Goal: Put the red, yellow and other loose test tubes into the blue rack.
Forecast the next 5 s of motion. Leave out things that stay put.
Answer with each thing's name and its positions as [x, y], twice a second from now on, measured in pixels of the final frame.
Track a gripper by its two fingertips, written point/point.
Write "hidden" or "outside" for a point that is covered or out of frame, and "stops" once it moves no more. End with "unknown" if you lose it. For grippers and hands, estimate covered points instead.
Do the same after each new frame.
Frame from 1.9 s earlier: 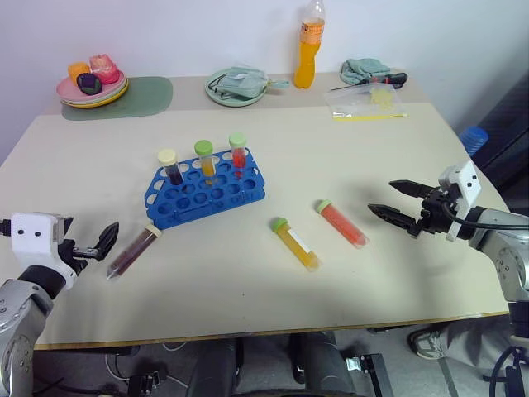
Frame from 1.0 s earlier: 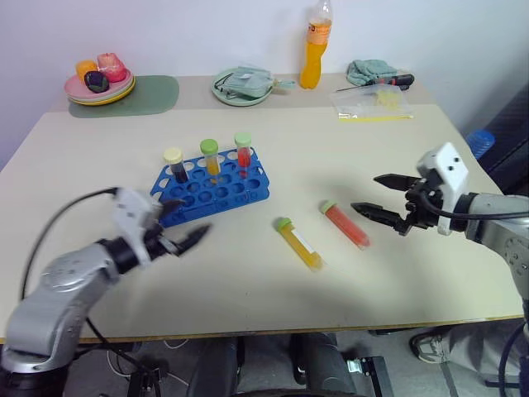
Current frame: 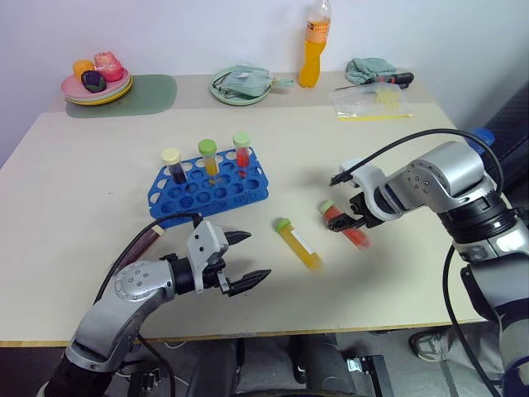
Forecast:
red test tube with light green cap: [345, 225] [308, 198] [270, 172] [243, 164] [243, 161] [243, 163] [246, 171] [248, 177] stops
yellow test tube with green cap: [299, 244] [297, 244] [295, 243] [293, 243] [293, 243] [293, 243] [293, 243] [293, 243] [293, 243] [293, 243] [270, 219]
left gripper: [252, 235]/[272, 270] [228, 223]/[253, 252] [204, 211]/[234, 234] [192, 200]/[225, 220] [194, 193]/[229, 213] [197, 194]/[231, 213] [195, 200]/[228, 220] [199, 209]/[230, 232] [207, 225]/[234, 252] [214, 240]/[237, 271] [212, 243]/[235, 274]
right gripper: [328, 227]/[343, 218] [293, 199]/[309, 191] [258, 171]/[274, 164] [232, 160]/[248, 153] [233, 156]/[249, 150] [233, 159]/[249, 152] [247, 165]/[269, 149] [277, 193]/[299, 167] [279, 211]/[298, 192] [282, 229]/[297, 216] [259, 218]/[271, 209]

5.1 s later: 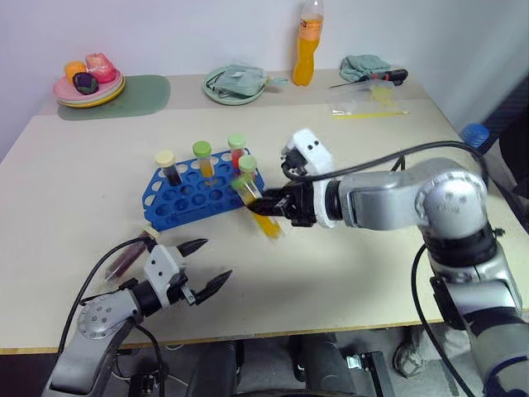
yellow test tube with green cap: [258, 208] [198, 159] [203, 172] [205, 175] [212, 185] [212, 185] [212, 185] [213, 185] [221, 183] stops
dark brown test tube with cream cap: [131, 252] [131, 252] [131, 252] [131, 252] [131, 252] [130, 254] [130, 253] [123, 236] [119, 173] [179, 182] [187, 183]
left gripper: [208, 240]/[232, 270] [163, 216]/[202, 227] [155, 200]/[198, 211] [163, 208]/[203, 218] [150, 213]/[189, 226] [114, 255]/[122, 257] [122, 249]/[135, 255] [119, 228]/[136, 237] [108, 167]/[132, 171] [168, 173]/[189, 174] [176, 176]/[198, 181]
right gripper: [247, 207]/[259, 198] [188, 160]/[203, 146] [191, 171]/[204, 160] [196, 174]/[209, 164] [173, 165]/[202, 131] [201, 194]/[217, 146] [209, 207]/[226, 159] [214, 213]/[232, 166] [226, 208]/[245, 165] [253, 195]/[278, 164] [257, 208]/[278, 176]

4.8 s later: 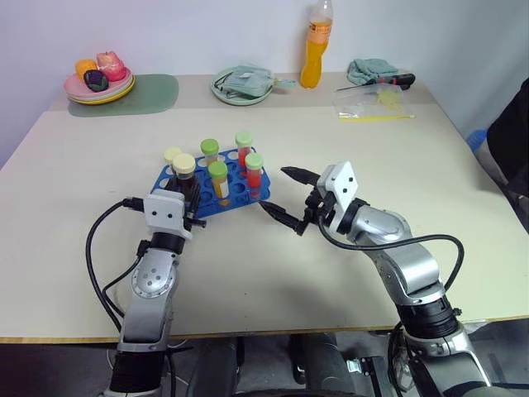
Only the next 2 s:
left gripper: [176, 177]/[198, 182] [175, 175]/[198, 179] [174, 180]/[198, 184] [142, 199]/[173, 208] [109, 218]/[149, 232]
right gripper: [258, 201]/[280, 169] [255, 219]/[274, 186] [252, 223]/[270, 189] [301, 218]/[322, 189] [350, 213]/[374, 189]

